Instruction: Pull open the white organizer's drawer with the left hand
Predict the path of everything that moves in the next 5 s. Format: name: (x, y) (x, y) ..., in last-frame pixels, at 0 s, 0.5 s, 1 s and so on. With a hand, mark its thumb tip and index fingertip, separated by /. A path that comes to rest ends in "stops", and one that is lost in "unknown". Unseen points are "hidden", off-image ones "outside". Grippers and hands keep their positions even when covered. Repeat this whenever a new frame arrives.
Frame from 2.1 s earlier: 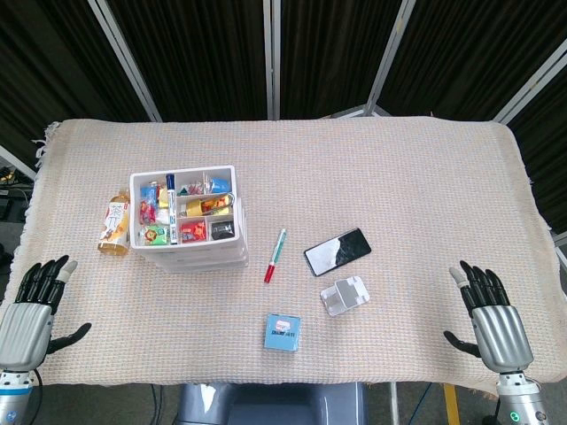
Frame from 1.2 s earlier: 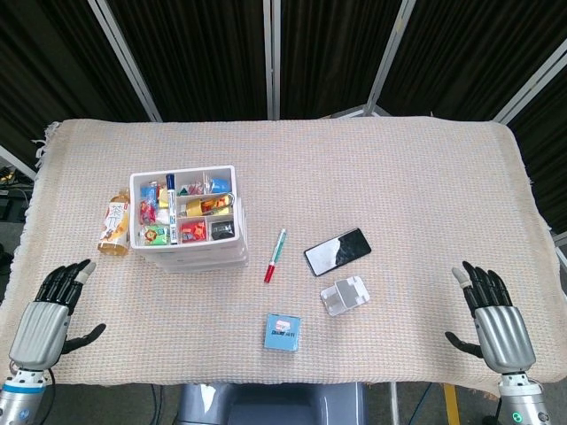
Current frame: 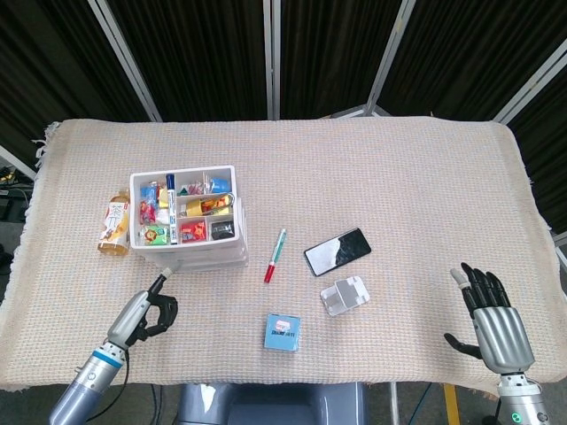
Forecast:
white organizer: (188, 218) (188, 218) (188, 218) (189, 218) (189, 219) (189, 223) (190, 228) stops
clear plastic drawer: (190, 228) (190, 228) (190, 228) (190, 228) (191, 231) (192, 242) (193, 250) stops
left robot hand: (165, 328)/(175, 266) (180, 317)/(190, 259) (189, 315)/(201, 257) (195, 313)/(206, 257) (197, 313)/(209, 259) (196, 322)/(210, 268) (191, 331)/(210, 276) (178, 338)/(198, 283) (168, 346)/(189, 283) (149, 341)/(168, 279) (147, 329)/(166, 276)

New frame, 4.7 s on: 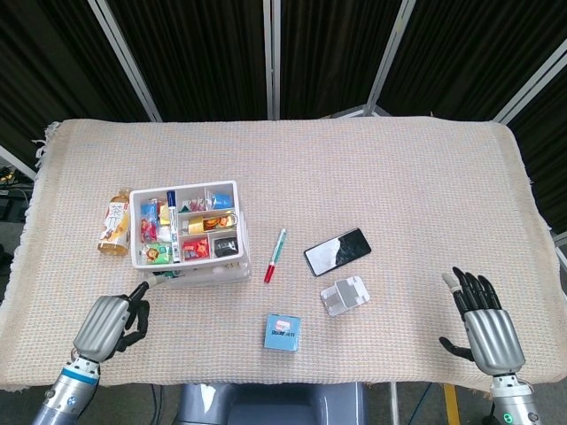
clear plastic drawer: (191, 252) (191, 252) (191, 267) (192, 280) (192, 291) stops
white pom-pom keychain: hidden hidden (185, 276) (184, 284) (184, 294) stops
left robot hand: (144, 333)/(165, 278) (149, 327)/(167, 274) (144, 332)/(165, 294) (143, 345)/(165, 310) (141, 356)/(165, 322) (140, 360)/(165, 326) (139, 363)/(166, 315) (144, 346)/(162, 302) (140, 330)/(149, 295) (147, 303)/(151, 279) (164, 300)/(171, 280)
right robot hand: (440, 338)/(444, 274) (439, 339)/(441, 275) (438, 341)/(439, 276) (438, 341)/(439, 277) stops

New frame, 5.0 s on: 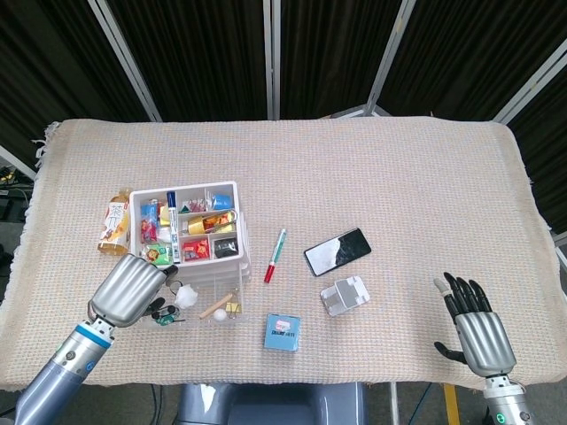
white pom-pom keychain: (185, 296) (185, 296) (186, 296) (189, 298) (190, 298) (189, 293) (168, 291) (126, 304) (113, 285) (109, 262) (109, 261)
left robot hand: (164, 300)/(171, 280) (172, 303)/(182, 283) (177, 307)/(191, 285) (181, 308)/(197, 288) (181, 306)/(197, 289) (179, 300)/(193, 285) (157, 296)/(165, 285) (115, 309)/(122, 298) (110, 304)/(116, 285) (111, 298)/(116, 267) (99, 311)/(100, 262)

